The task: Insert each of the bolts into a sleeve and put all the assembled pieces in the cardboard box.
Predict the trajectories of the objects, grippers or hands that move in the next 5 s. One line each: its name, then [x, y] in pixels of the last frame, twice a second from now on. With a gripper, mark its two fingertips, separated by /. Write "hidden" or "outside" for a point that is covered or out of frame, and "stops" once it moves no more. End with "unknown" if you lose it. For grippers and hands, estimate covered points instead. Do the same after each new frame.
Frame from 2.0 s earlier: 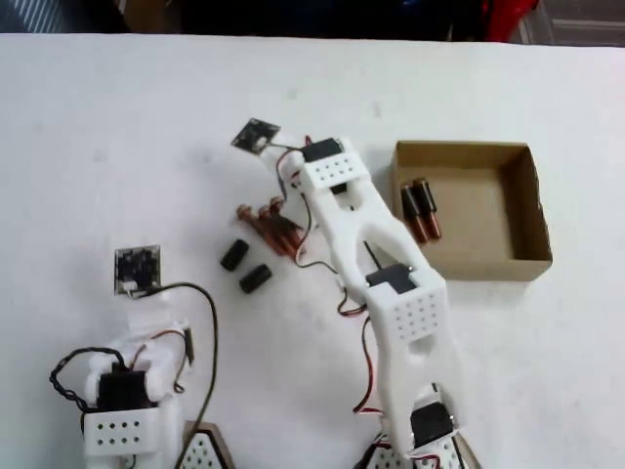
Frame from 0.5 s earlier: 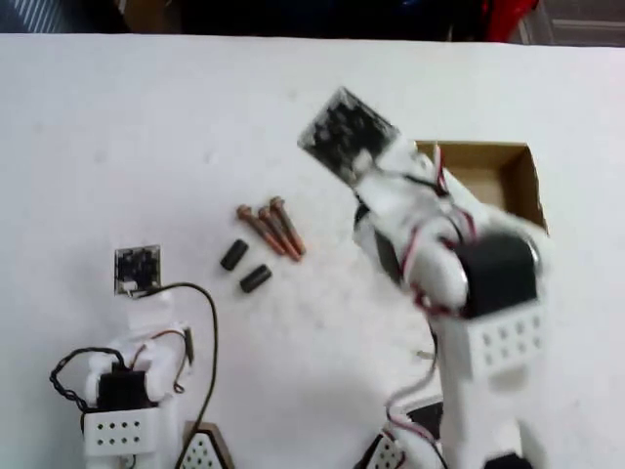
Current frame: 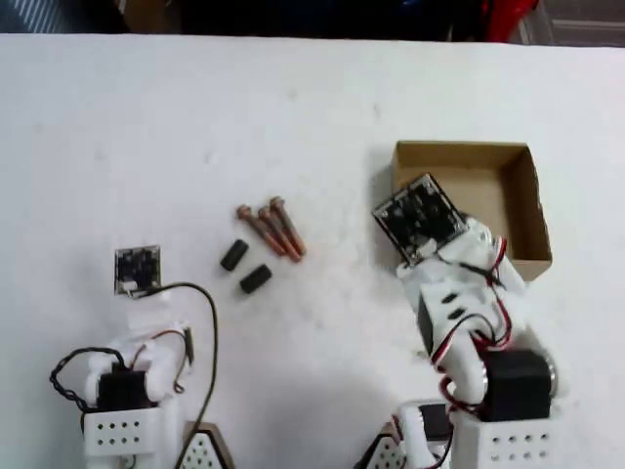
left gripper: [156, 315]/[164, 315] [156, 315]/[164, 315] [155, 314]/[163, 314] [151, 307]/[160, 306] [157, 296]/[166, 295] [166, 273]/[178, 274] [170, 242]/[189, 244] [205, 231]/[241, 223] [234, 222]/[282, 205] [238, 223]/[278, 201] [233, 220]/[260, 203]
right gripper: [428, 235]/[445, 225] [428, 248]/[447, 239] [417, 250]/[435, 244] [401, 254]/[420, 249] [386, 264]/[404, 258] [378, 269]/[395, 262] stops

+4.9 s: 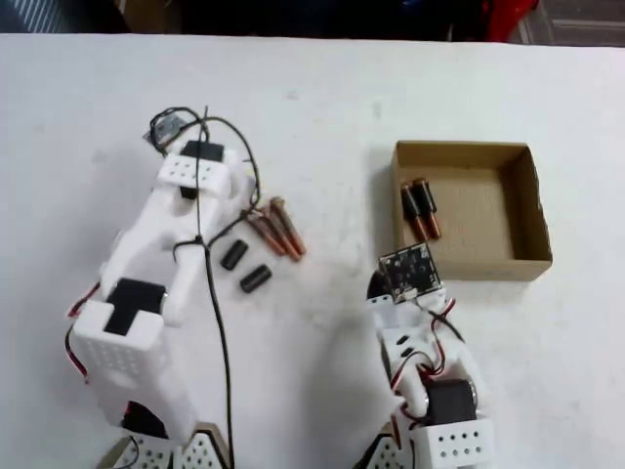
copper bolt: [261, 230] [261, 230] [260, 231] [260, 233] [258, 234] [254, 227] [239, 202] [210, 195] [177, 197] [173, 173] [227, 189]
black sleeve: hidden hidden hidden hidden hidden hidden hidden hidden [304, 271] [281, 269] [278, 268]
left gripper: [230, 219]/[257, 201] [241, 225]/[271, 208] [244, 228]/[271, 211] [244, 229]/[267, 213] [244, 229]/[257, 222] [245, 219]/[256, 215] [233, 190]/[244, 188] [204, 179]/[216, 178] [171, 181]/[186, 182] [166, 167]/[185, 170] [220, 183]/[242, 186]
right gripper: [378, 269]/[395, 262] [378, 269]/[395, 262] [378, 269]/[395, 262] [378, 269]/[395, 262] [378, 269]/[395, 262] [378, 269]/[395, 262] [374, 268]/[391, 260] [339, 269]/[357, 259] [290, 271]/[309, 257] [266, 271]/[287, 254] [264, 271]/[287, 253]

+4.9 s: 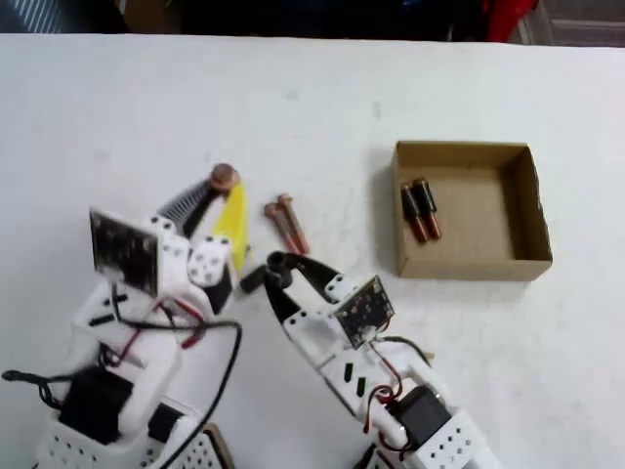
copper bolt: [225, 186] [238, 204] [245, 210] [249, 215] [256, 223] [265, 245] [278, 261] [278, 263] [277, 264] [298, 255] [319, 244]
black sleeve: [278, 269] [278, 266] [277, 265] [276, 264] [275, 264] [274, 267] [278, 265] [278, 266] [277, 267] [298, 257] [319, 247]
left gripper: [217, 180]/[238, 183] [231, 197]/[255, 200] [237, 205]/[261, 207] [242, 210]/[265, 212] [248, 219]/[271, 221] [253, 238]/[285, 244] [245, 236]/[310, 259] [202, 219]/[240, 234] [159, 203]/[170, 208] [158, 229]/[165, 231] [166, 263]/[173, 263]
right gripper: [265, 272]/[287, 254] [264, 267]/[285, 250] [263, 266]/[284, 249] [262, 266]/[282, 248] [261, 266]/[281, 248] [262, 269]/[284, 252] [265, 265]/[290, 246] [265, 267]/[289, 248] [264, 269]/[288, 251] [285, 258]/[309, 242] [317, 243]/[341, 230]

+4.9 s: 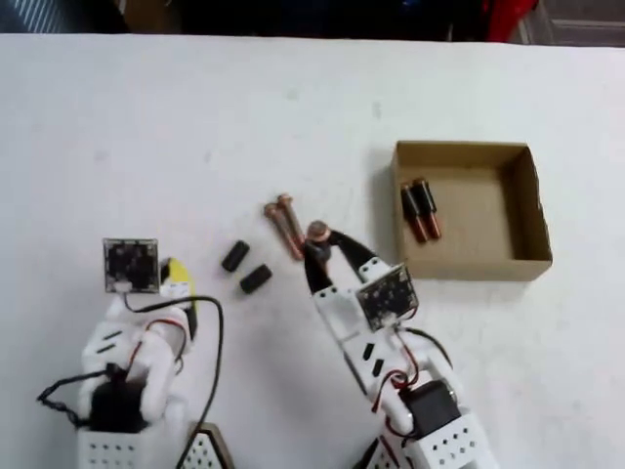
copper bolt: [319, 244] hidden hidden hidden [449, 206] [443, 205] stops
black sleeve: [319, 247] hidden hidden hidden [442, 193] hidden hidden hidden [438, 191] stops
left gripper: [165, 259]/[173, 259] [167, 278]/[175, 278] [170, 296]/[177, 297] [172, 310]/[179, 311] [173, 313]/[181, 314] [172, 313]/[179, 314] [169, 313]/[176, 314] [152, 313]/[160, 312] [133, 313]/[141, 311] [123, 314]/[130, 312] [114, 317]/[122, 315]
right gripper: [306, 246]/[330, 233] [365, 231]/[386, 221] [424, 215]/[443, 209] [453, 204]/[471, 199] [437, 197]/[458, 192] [406, 187]/[428, 180] [369, 175]/[392, 166] [314, 198]/[338, 192] [256, 229]/[279, 228] [232, 244]/[257, 248] [226, 245]/[253, 254]

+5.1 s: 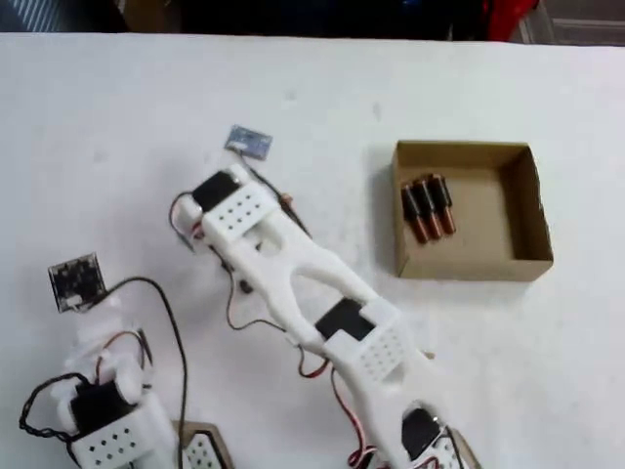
black sleeve: [235, 256] [235, 256] [223, 254] [221, 254] [221, 253] [250, 229] [316, 197] [354, 233] [355, 245] stops
right gripper: [226, 245]/[252, 255] [224, 245]/[249, 257] [216, 246]/[233, 257] [214, 246]/[230, 256] [214, 245]/[230, 255] [242, 222]/[260, 230] [307, 193]/[325, 193] [341, 229]/[361, 225] [343, 244]/[364, 238] [346, 233]/[371, 226] [360, 222]/[385, 212]

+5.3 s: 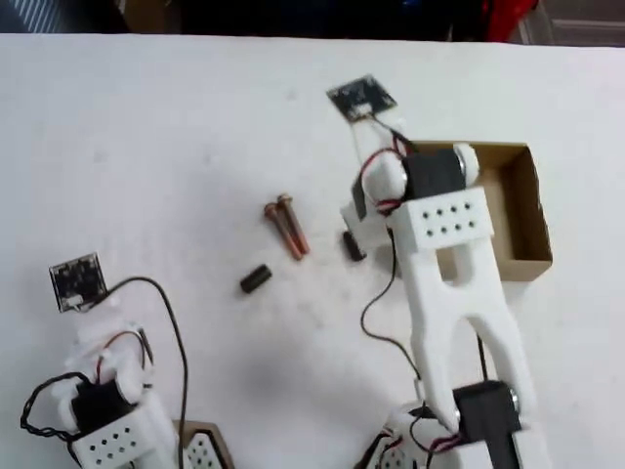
left gripper: [112, 318]/[120, 316] [112, 318]/[120, 316] [112, 318]/[120, 316] [112, 318]/[120, 316] [112, 318]/[120, 316] [112, 318]/[120, 316] [112, 318]/[120, 316] [111, 307]/[119, 305] [126, 288]/[135, 288] [157, 269]/[168, 270] [214, 249]/[230, 249]
right gripper: [369, 229]/[394, 218] [358, 254]/[384, 243] [347, 251]/[370, 240] [351, 244]/[373, 234] [356, 237]/[375, 229] [364, 232]/[382, 224] [389, 234]/[406, 226] [371, 248]/[388, 239] [348, 257]/[366, 248] [345, 253]/[363, 244] [348, 257]/[365, 249]

